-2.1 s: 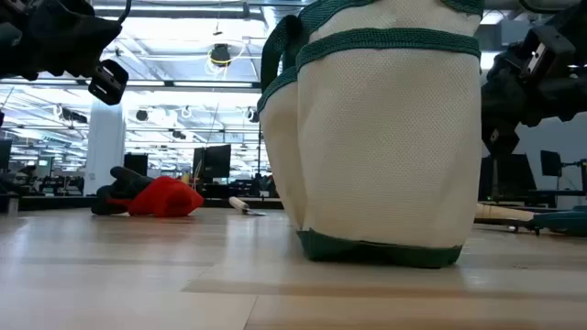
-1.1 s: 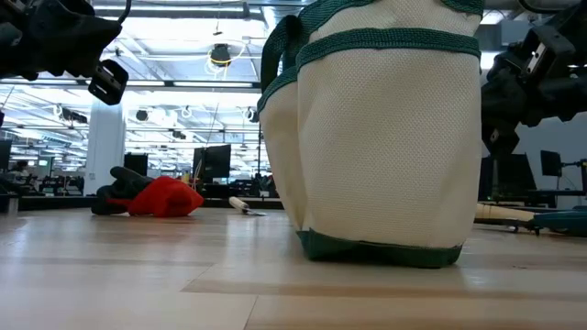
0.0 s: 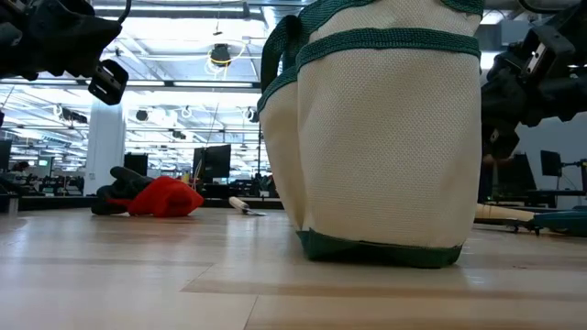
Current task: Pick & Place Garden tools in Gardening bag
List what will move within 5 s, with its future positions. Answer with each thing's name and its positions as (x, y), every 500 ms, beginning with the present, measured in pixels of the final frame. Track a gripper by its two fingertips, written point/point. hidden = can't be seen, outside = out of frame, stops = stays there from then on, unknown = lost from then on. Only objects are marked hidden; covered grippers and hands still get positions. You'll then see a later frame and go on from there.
red and black gardening gloves: (149, 194) (149, 194) (149, 194) (149, 194) (149, 194) (149, 194) (149, 194) (149, 194) (149, 194) (158, 167) (169, 132)
left gripper: (121, 28)/(116, 27) (123, 24)/(118, 22) (128, 7)/(123, 5) outside outside outside outside outside (138, 196)/(134, 191) (151, 173)/(147, 167) (169, 144)/(164, 137)
right gripper: (468, 99)/(471, 95) (468, 99)/(471, 95) (468, 99)/(471, 95) (468, 99)/(471, 95) (468, 99)/(471, 95) (468, 99)/(471, 95) (467, 101)/(471, 98) (467, 105)/(470, 101) (466, 108)/(470, 104) stops

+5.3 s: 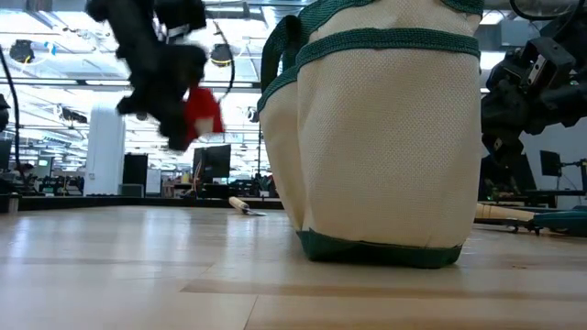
red and black gardening gloves: (176, 112) (244, 35) hidden hidden hidden hidden hidden hidden hidden hidden hidden
right gripper: (466, 112)/(470, 108) (466, 112)/(470, 108) (466, 112)/(470, 108) (466, 112)/(470, 108) (466, 112)/(470, 108) (466, 112)/(470, 108) (466, 112)/(470, 108) (462, 60)/(470, 48) (444, 101)/(464, 98) (422, 166)/(456, 166) (414, 199)/(443, 200)

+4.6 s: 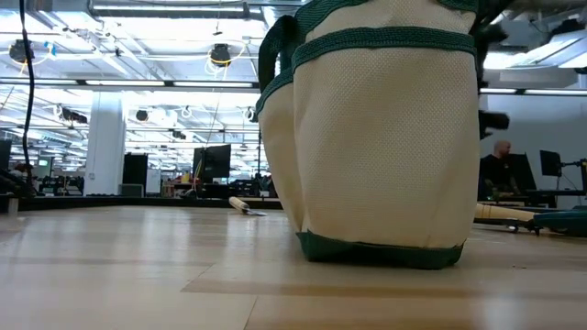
right gripper: (417, 179)/(454, 179) (413, 204)/(440, 205) (419, 206)/(435, 207) (424, 207)/(431, 209) outside outside outside outside outside (425, 22)/(432, 12) (423, 33)/(435, 16)

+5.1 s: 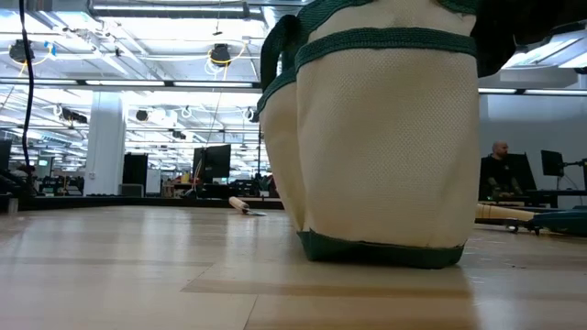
right gripper: (422, 35)/(436, 16) outside (512, 130)/(518, 115) (504, 161)/(529, 165) (470, 182)/(492, 186) (443, 201)/(461, 204) (438, 209)/(447, 211) (438, 196)/(445, 198) outside outside outside

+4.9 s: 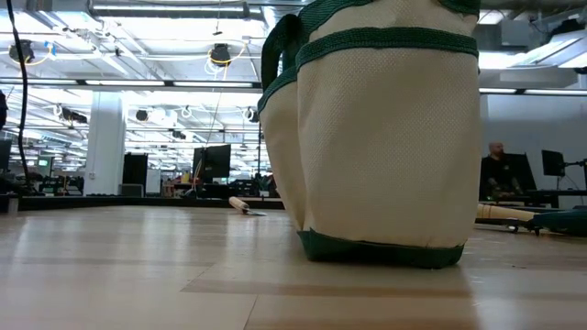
beige gardening bag with green trim: (375, 128) (375, 128) (375, 128) (375, 128) (375, 128) (375, 128) (375, 128) (375, 128) (382, 127) (391, 124) (384, 127)
narrow trowel with wooden handle: hidden hidden hidden hidden hidden hidden (213, 52) (233, 82) (257, 73) (282, 54) hidden
left gripper: outside outside outside outside outside outside outside (243, 40)/(247, 51) (260, 24)/(264, 33) (280, 4)/(286, 11) (292, 27)/(295, 36)

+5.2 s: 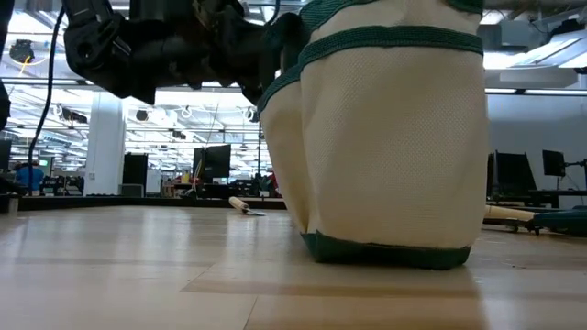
left gripper: (295, 40)/(297, 50) (298, 48)/(299, 58) (296, 44)/(298, 65) (287, 29)/(288, 50) (272, 11)/(274, 20) (275, 2)/(273, 6) (286, 13)/(284, 20) (290, 19)/(287, 26) (276, 38)/(274, 46) (246, 95)/(240, 109) (236, 143)/(221, 160)

